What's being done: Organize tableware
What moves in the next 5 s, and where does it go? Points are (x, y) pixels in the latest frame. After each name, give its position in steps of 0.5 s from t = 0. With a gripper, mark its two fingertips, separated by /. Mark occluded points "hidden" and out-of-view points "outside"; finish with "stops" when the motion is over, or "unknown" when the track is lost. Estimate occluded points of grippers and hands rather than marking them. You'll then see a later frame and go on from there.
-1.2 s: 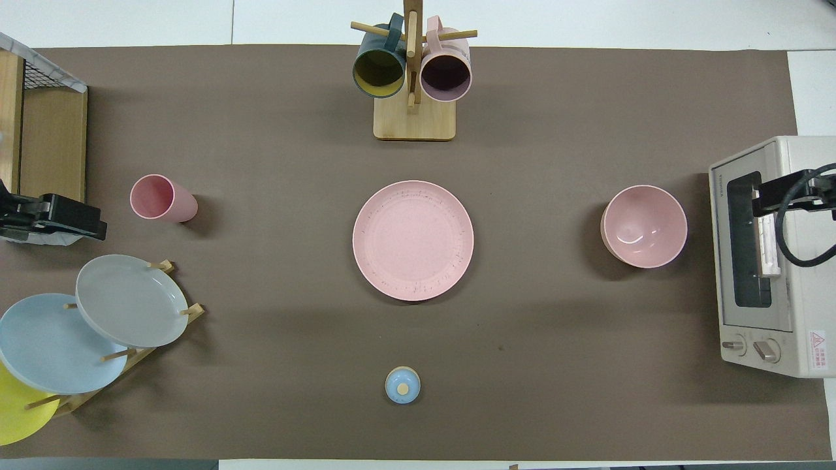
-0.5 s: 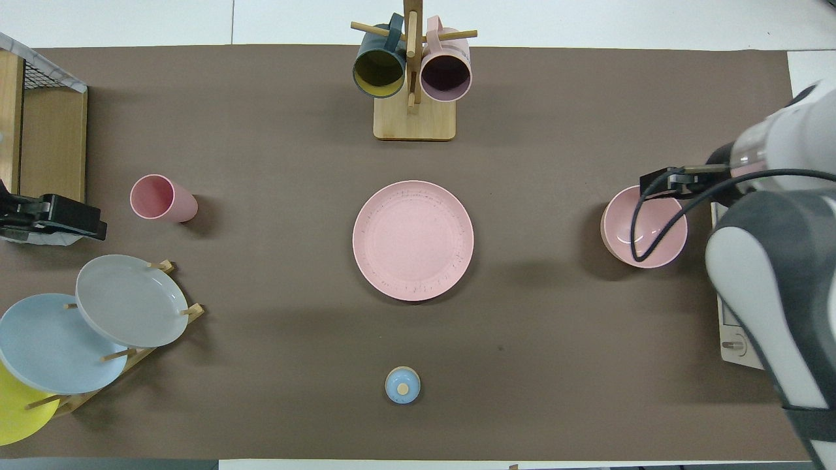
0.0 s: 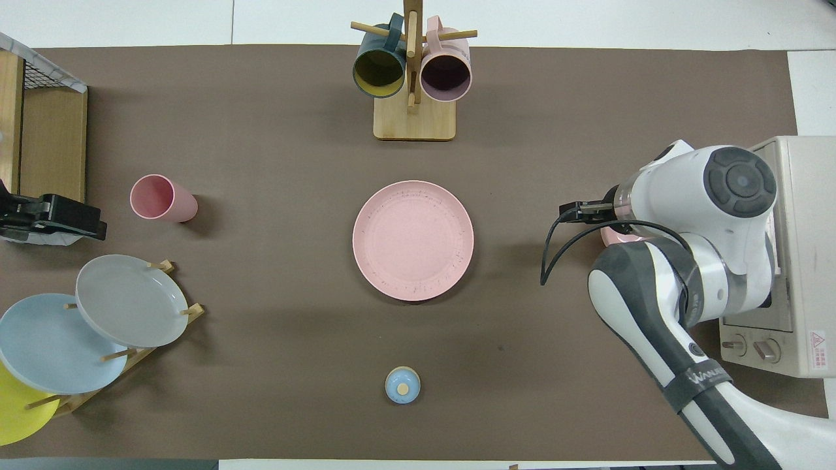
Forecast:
pink bowl: (644, 226) (644, 226) (644, 227) hidden (419, 235) (420, 235) (417, 240) (414, 242) stops
pink cup: (163, 198) (163, 198) (163, 198) (163, 198) (163, 198) (163, 198) (163, 198) (163, 200) (162, 199) (245, 193) (356, 192)
robot's left gripper: (97, 230)/(23, 231) (97, 230)/(23, 231) (97, 230)/(24, 231) (97, 229)/(23, 230) (125, 185)/(61, 187) (181, 169)/(130, 172) (195, 183)/(146, 189) (197, 197)/(160, 203) (179, 201)/(176, 201) (174, 170)/(171, 171) (382, 179)/(379, 180)
robot's right gripper: (618, 215)/(568, 216) (611, 231)/(570, 234) (604, 238)/(594, 239) (565, 229)/(562, 229) (394, 242)/(391, 243) (381, 236)/(379, 236) (380, 244)/(378, 244) (378, 243)/(364, 244) (468, 189)/(413, 189) (722, 207)/(648, 208) (789, 211)/(713, 209)

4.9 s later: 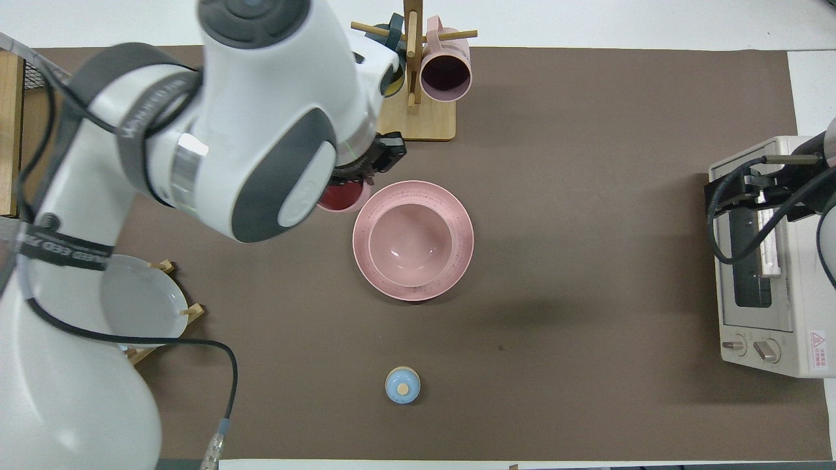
pink cup: (342, 189) hidden hidden hidden hidden (410, 239) stops
robot's left gripper: (364, 176)/(361, 177) (418, 206)/(415, 207) (431, 230)/(428, 231) (428, 233)/(425, 234) (442, 225)/(406, 236) (383, 195)/(324, 218) (141, 190)/(67, 206) (107, 201)/(37, 211) (94, 217)/(17, 224) (99, 219)/(24, 225) (91, 224)/(15, 231)
robot's right gripper: (788, 212)/(712, 210) (797, 214)/(722, 212) (815, 232)/(738, 227) (811, 216)/(735, 214) (808, 217)/(733, 215) (815, 218)/(741, 215) (833, 222)/(758, 216) stops

